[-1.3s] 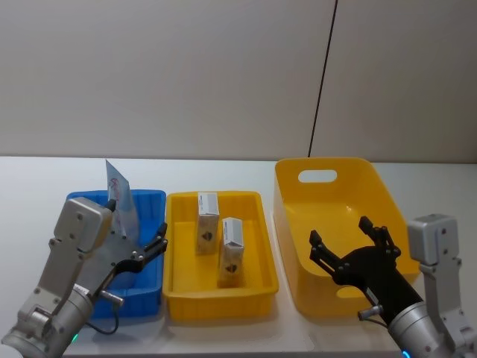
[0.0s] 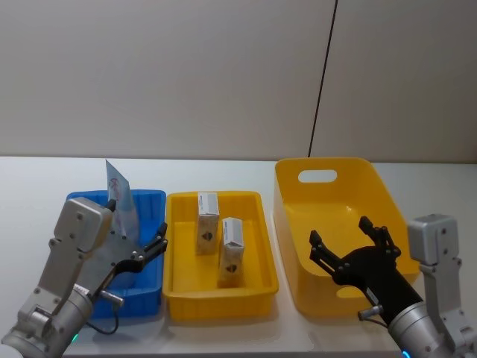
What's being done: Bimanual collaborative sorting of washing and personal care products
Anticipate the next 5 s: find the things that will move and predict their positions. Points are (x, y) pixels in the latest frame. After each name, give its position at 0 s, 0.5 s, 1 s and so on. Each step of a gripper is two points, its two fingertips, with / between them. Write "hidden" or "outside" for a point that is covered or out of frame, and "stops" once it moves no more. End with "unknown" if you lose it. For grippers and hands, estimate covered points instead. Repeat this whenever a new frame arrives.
robot's right gripper: (313, 234)/(360, 219) (304, 226)/(350, 211) (282, 215)/(324, 200) (249, 209)/(290, 193) (226, 219)/(266, 201) (219, 229)/(259, 212) (212, 244)/(251, 226) (203, 252)/(242, 234) (205, 250)/(244, 232) (211, 247)/(243, 232) (221, 243)/(235, 236)

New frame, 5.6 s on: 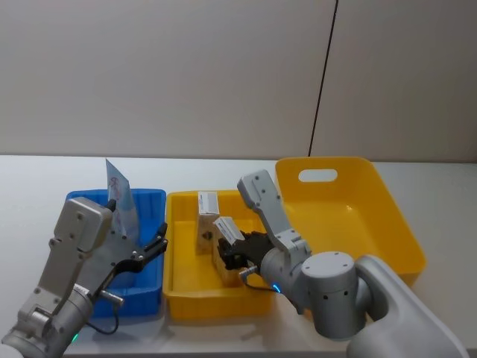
small white patterned box: (229, 251) (257, 207) (285, 162) (311, 141) (335, 154) (359, 168) (365, 198) (361, 240) (358, 265) stops
robot's left gripper: (115, 203)/(163, 227) (115, 203)/(163, 227) (115, 203)/(163, 227) (115, 203)/(163, 227) (116, 203)/(163, 227) (115, 203)/(163, 227) (115, 203)/(163, 227) (115, 203)/(163, 227) (110, 212)/(158, 234) (88, 232)/(137, 246) (87, 238)/(135, 250)
robot's right gripper: (221, 241)/(235, 234) (220, 207)/(235, 200) (259, 145)/(275, 139) (336, 131)/(353, 126) (367, 158)/(384, 154) (366, 164)/(383, 160) (362, 164)/(383, 159) (352, 167)/(393, 157) stops

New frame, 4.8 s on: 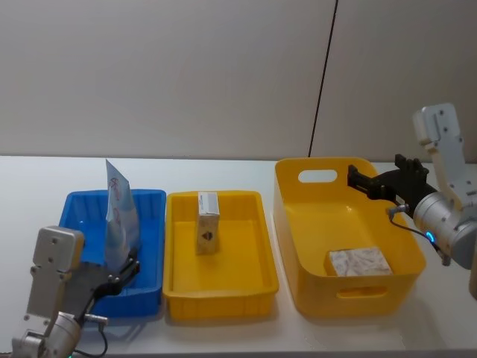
light blue and white tube: (119, 240) (119, 240) (119, 240) (121, 240) (122, 239) (124, 239) (125, 239) (123, 239) (110, 231) (84, 201) (62, 131)
robot's left gripper: (85, 239)/(134, 251) (92, 231)/(140, 243) (99, 219)/(146, 232) (106, 214)/(149, 228) (117, 216)/(140, 224) (124, 219)/(133, 222) (124, 219)/(132, 222) (124, 219)/(132, 222) (108, 213)/(116, 216) (76, 175)/(86, 177) (45, 109)/(56, 110)

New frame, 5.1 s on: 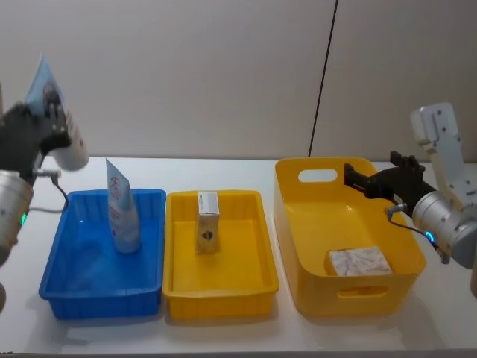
light blue and white tube: (57, 116) (104, 77) (149, 61) (180, 77) (190, 89) (196, 99) (200, 106) (202, 108) stops
robot's left gripper: (42, 91)/(53, 92) (72, 35)/(83, 37) (142, 35)/(153, 38) (173, 54)/(182, 57) (181, 65)/(191, 69) (188, 76)/(197, 80) (191, 83)/(201, 86) (195, 85)/(204, 89) stops
robot's right gripper: (345, 166)/(389, 153) (320, 160)/(360, 141) (272, 169)/(306, 139) (234, 184)/(262, 145) (221, 183)/(247, 142) (210, 174)/(237, 132) (198, 165)/(226, 124) (185, 154)/(214, 116) (184, 143)/(203, 120) (185, 138)/(199, 120) (185, 137)/(198, 121)

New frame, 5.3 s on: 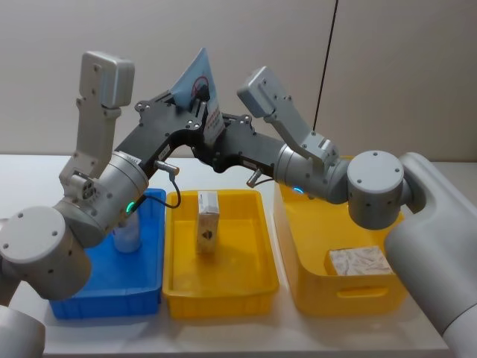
light blue and white tube: (203, 110) (203, 110) (199, 107) (197, 107) (232, 95) (273, 87) (336, 98) (363, 122) (362, 148) (351, 157) (350, 158)
robot's left gripper: (196, 86)/(205, 90) (196, 86)/(205, 90) (188, 80)/(217, 92) (177, 78)/(227, 97) stops
robot's right gripper: (185, 137)/(198, 121) (185, 137)/(198, 121) (187, 136)/(197, 123) (187, 135)/(197, 123) (201, 120)/(211, 109) (264, 110)/(275, 100) (330, 123)/(342, 115) (359, 151)/(369, 143) (356, 175)/(365, 169) (345, 179)/(352, 174) (346, 180)/(353, 175)

